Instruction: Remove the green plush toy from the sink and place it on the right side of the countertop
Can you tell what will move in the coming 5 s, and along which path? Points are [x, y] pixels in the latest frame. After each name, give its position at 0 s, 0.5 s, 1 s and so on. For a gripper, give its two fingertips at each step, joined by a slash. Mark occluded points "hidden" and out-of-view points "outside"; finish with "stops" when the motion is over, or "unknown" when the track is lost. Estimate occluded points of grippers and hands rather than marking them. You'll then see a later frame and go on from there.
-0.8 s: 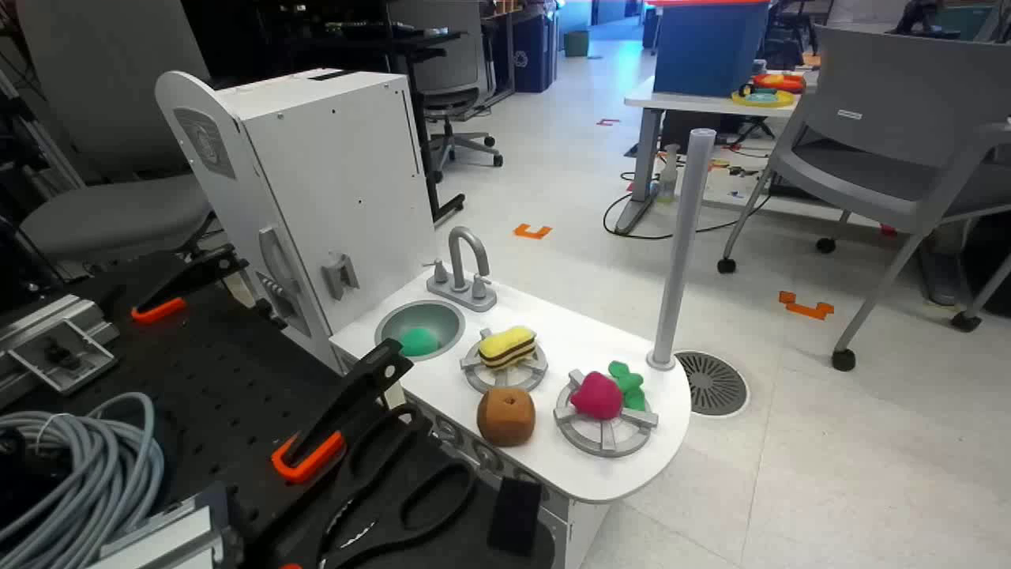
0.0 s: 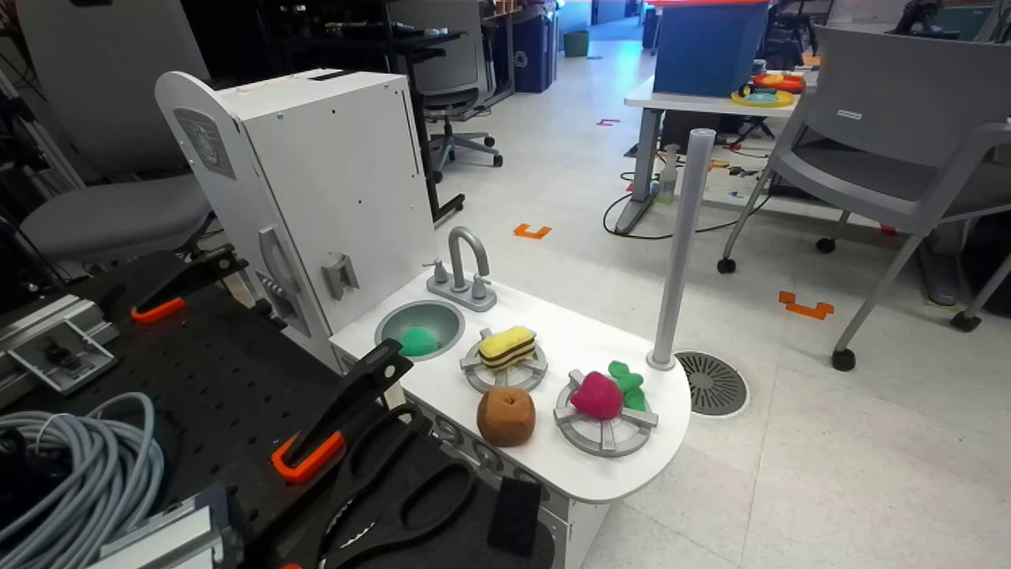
gripper: outside [260, 81]/[222, 78] [374, 193]/[335, 180] [437, 285]/[402, 270] [439, 341]/[407, 326] [437, 346]/[404, 334] [433, 342]/[416, 336] [423, 342]/[418, 341] [409, 343]/[403, 341] [403, 334]/[398, 331] [433, 321]/[429, 317]

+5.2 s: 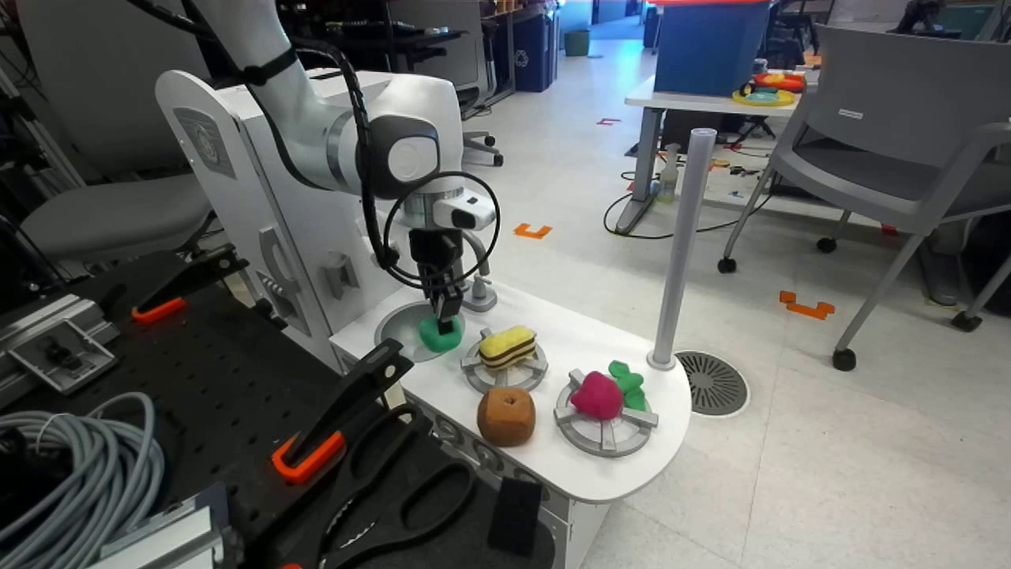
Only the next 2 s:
green plush ball: [441, 332] [439, 350] [437, 367] [431, 381] [431, 381]
gripper: [445, 332]/[442, 328] [441, 360]/[439, 356] [445, 365]/[440, 356] [437, 376]/[417, 362] [451, 343]/[420, 333]

